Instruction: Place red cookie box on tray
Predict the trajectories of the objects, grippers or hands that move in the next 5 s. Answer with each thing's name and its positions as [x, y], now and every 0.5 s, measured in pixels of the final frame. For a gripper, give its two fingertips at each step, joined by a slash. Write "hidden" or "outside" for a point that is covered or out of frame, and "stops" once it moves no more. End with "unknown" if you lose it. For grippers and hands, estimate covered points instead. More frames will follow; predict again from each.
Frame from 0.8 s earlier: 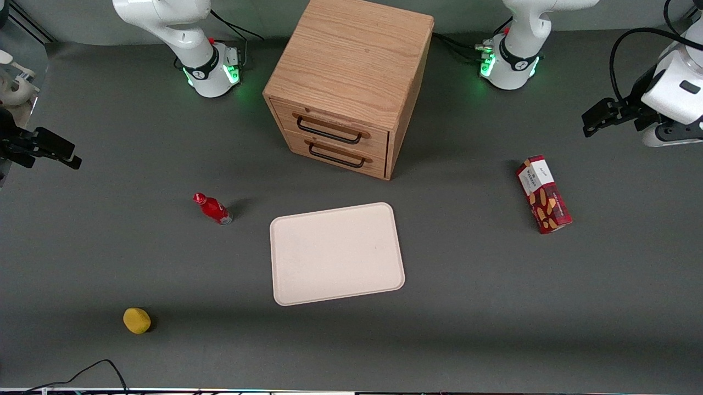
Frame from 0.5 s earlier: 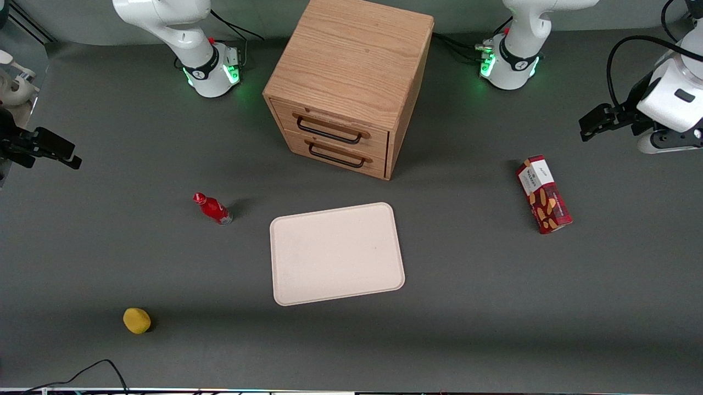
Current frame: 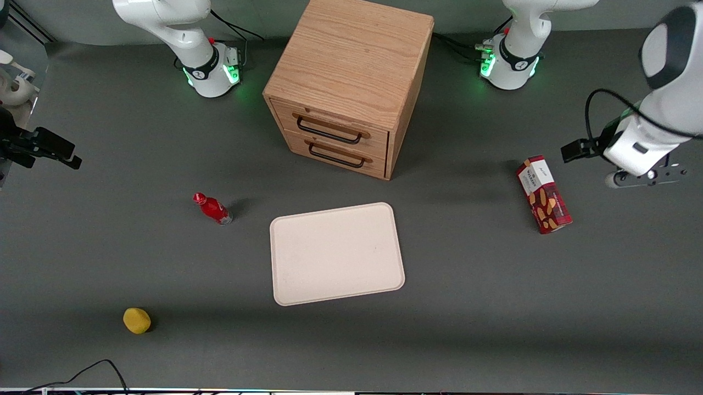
red cookie box: [545, 194] [545, 194] [545, 194] [545, 194] [544, 191] [543, 189] [560, 154] [537, 145] [466, 172] [395, 199] [377, 214]
gripper: [567, 158]/[608, 153] [552, 178]/[585, 172] [542, 192]/[571, 185] [539, 203]/[567, 196] [539, 203]/[556, 199] [543, 199]/[549, 198] [554, 166]/[561, 165] [577, 125]/[587, 123] [503, 142]/[513, 139] [397, 199]/[404, 194] [373, 236]/[380, 231]

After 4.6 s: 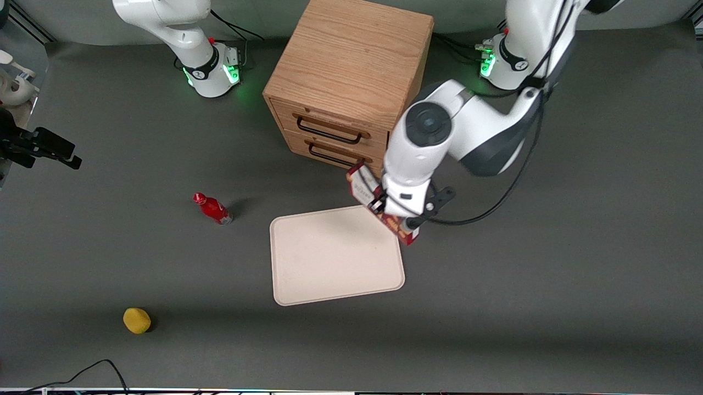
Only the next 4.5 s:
red cookie box: [382, 204] [376, 217] [370, 229] stops
gripper: [385, 208]/[392, 203] [375, 240]/[381, 235] [370, 242]/[376, 238] [366, 234]/[373, 231] [359, 238]/[379, 229] [366, 237]/[395, 224] [403, 213]/[440, 206] [489, 180]/[534, 177] [561, 166]/[608, 167] [577, 151]/[621, 153]

